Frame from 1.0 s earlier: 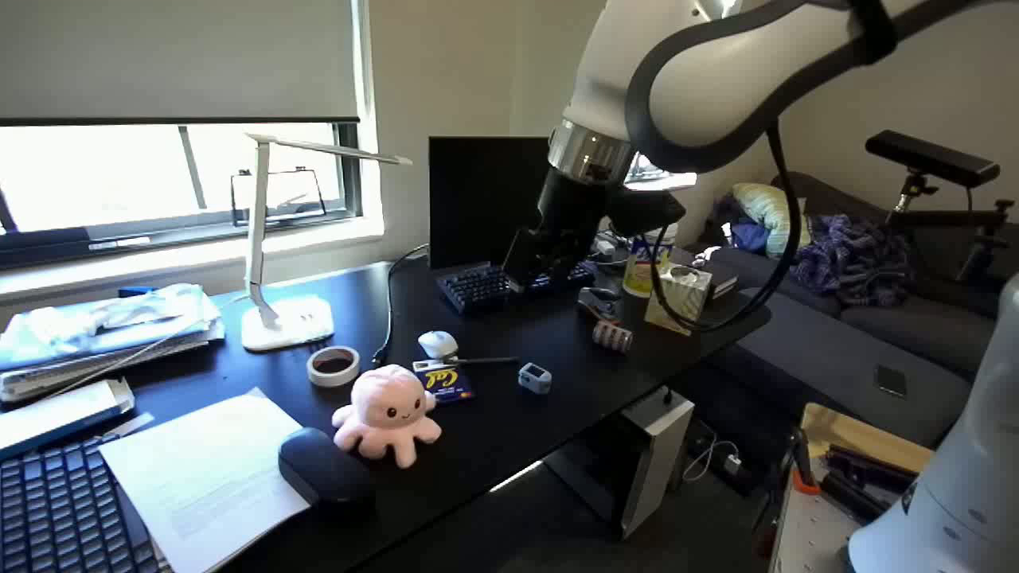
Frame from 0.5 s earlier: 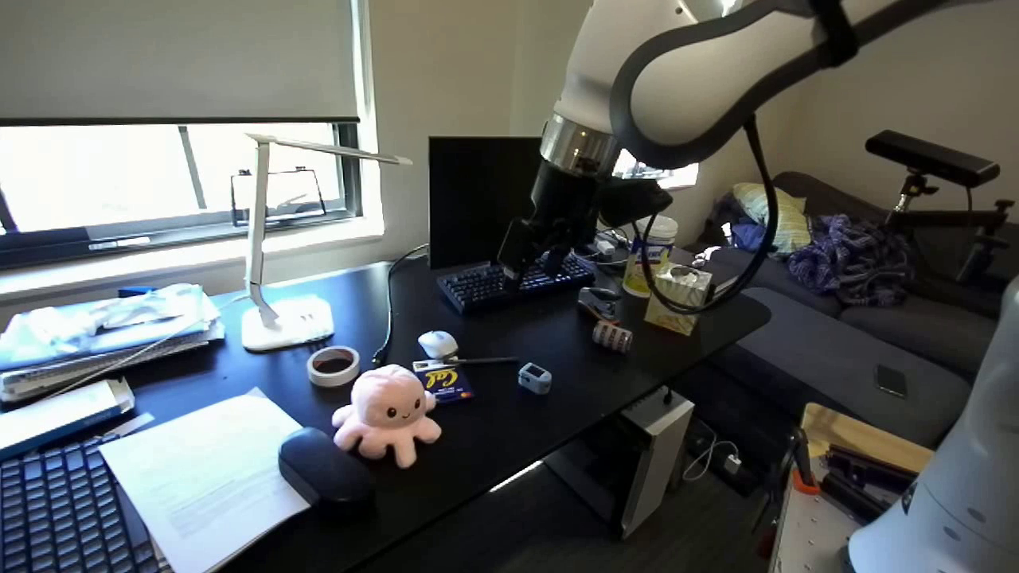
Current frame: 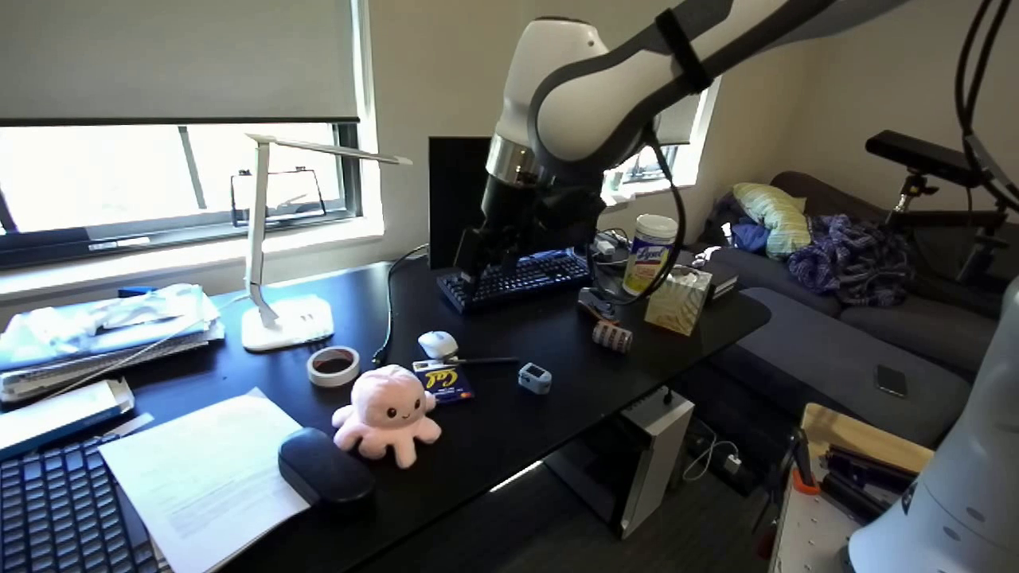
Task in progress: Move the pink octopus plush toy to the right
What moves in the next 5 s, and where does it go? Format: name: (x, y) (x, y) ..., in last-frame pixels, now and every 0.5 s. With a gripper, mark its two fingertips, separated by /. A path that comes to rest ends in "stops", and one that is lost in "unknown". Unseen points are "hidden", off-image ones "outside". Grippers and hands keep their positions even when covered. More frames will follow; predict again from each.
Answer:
pink octopus plush toy: (387, 415) (387, 415) (387, 415) (387, 415) (387, 415) (384, 417) (383, 413) (410, 370) (449, 312) (480, 289) (511, 272)
gripper: (505, 276)/(470, 293) (470, 320)/(439, 347) (468, 328)/(440, 358) (440, 348)/(409, 378) (419, 367)/(387, 399) (411, 378)/(386, 403) (401, 386)/(391, 397) (398, 355)/(395, 358) (458, 290)/(454, 291) (526, 252)/(523, 252) (530, 250)/(527, 250)

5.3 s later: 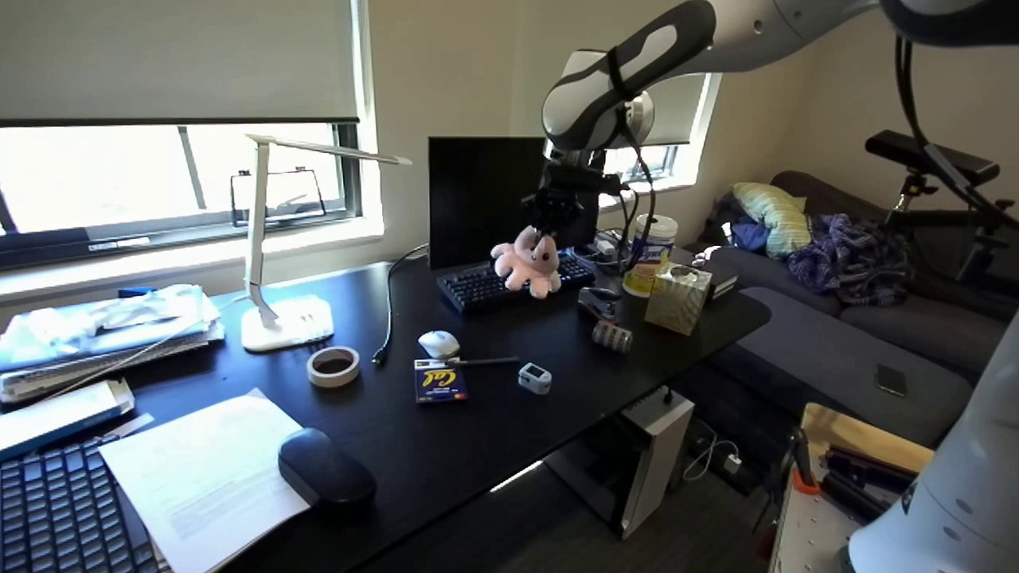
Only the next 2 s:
pink octopus plush toy: (527, 263) (546, 292) (545, 306) (533, 306) (529, 314)
gripper: (544, 246)/(540, 245) (559, 277)/(556, 277) (557, 289)/(553, 288) (551, 283)/(536, 281) (552, 257)/(519, 252)

